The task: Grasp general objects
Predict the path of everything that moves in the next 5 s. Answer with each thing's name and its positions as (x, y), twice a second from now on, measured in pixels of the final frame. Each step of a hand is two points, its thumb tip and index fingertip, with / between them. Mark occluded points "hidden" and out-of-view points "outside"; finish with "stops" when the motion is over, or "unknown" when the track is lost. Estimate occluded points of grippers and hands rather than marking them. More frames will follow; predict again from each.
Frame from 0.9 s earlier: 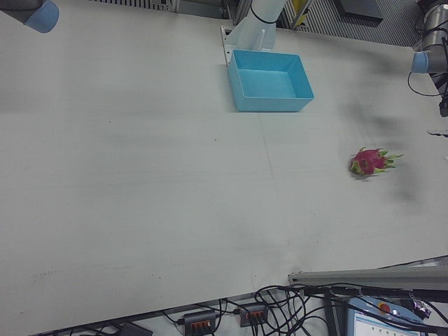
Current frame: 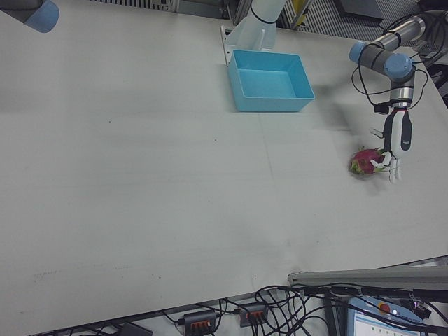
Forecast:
pink dragon fruit: (371, 162) (370, 162) (370, 161) (370, 161) (370, 159) (370, 158) (370, 157) (371, 154) (368, 145) (362, 131) (338, 103)
white robot hand: (371, 161)/(394, 178) (365, 169)/(390, 182) (364, 169)/(388, 185) (364, 168)/(385, 187) (364, 168)/(382, 187) (365, 166)/(377, 182) (365, 165)/(369, 173) (365, 161)/(368, 169) (362, 150)/(363, 160) (356, 131)/(351, 146) (332, 98)/(324, 113)

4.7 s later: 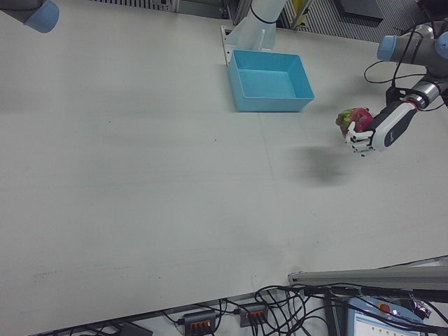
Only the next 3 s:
pink dragon fruit: (359, 125) (324, 88) (288, 50) (277, 40) (275, 57) (272, 76) (272, 75)
white robot hand: (354, 123)/(346, 140) (317, 81)/(308, 95) (280, 39)/(269, 50) (267, 29)/(254, 40) (284, 51)/(269, 68) (308, 78)/(291, 103) outside

